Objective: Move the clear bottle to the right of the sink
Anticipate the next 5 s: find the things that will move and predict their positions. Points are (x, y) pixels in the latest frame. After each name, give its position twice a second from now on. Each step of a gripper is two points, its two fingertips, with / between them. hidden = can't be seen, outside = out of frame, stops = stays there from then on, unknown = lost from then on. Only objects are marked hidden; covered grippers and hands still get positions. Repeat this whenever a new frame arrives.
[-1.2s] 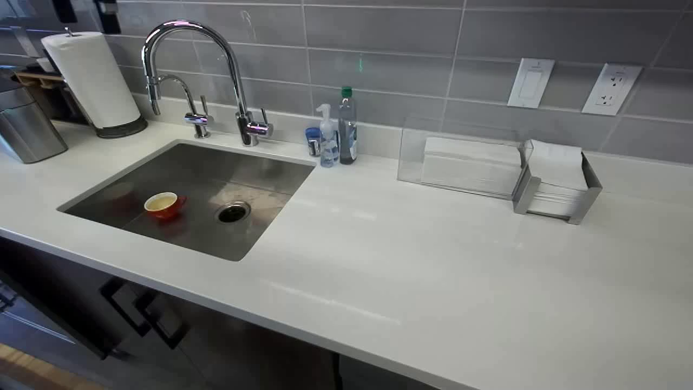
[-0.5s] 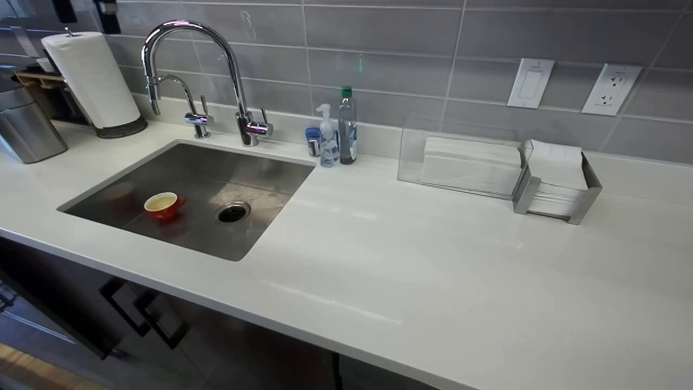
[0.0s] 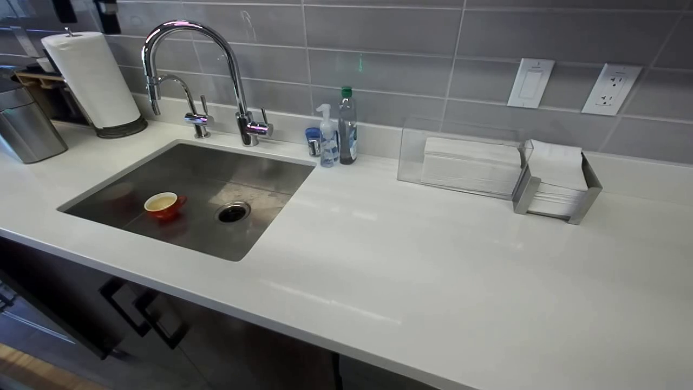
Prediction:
gripper: (114, 34)/(73, 25) (136, 40)/(99, 32) (231, 68)/(202, 63) (280, 72)/(254, 69) (290, 82)/(266, 78) (290, 82)/(266, 78) (298, 101)/(278, 96) (312, 108)/(293, 103) (327, 109)/(309, 103) (331, 111)/(321, 107) (331, 112)/(326, 110)

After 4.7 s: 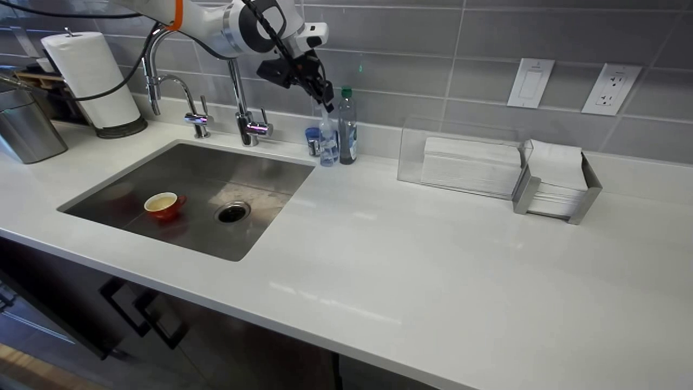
clear pump bottle: (328, 139) (323, 144) (319, 145) (321, 144) (315, 150) (309, 157) (307, 161) (305, 166) stops
gripper: (332, 111)/(326, 108) (330, 116)/(325, 114) (325, 113)/(324, 110) (324, 113)/(325, 109) (311, 124)/(314, 119) (309, 127)/(312, 121) (302, 132)/(306, 127) (301, 139)/(305, 134) (297, 143)/(306, 133) (284, 130)/(295, 115) (249, 109)/(251, 98)

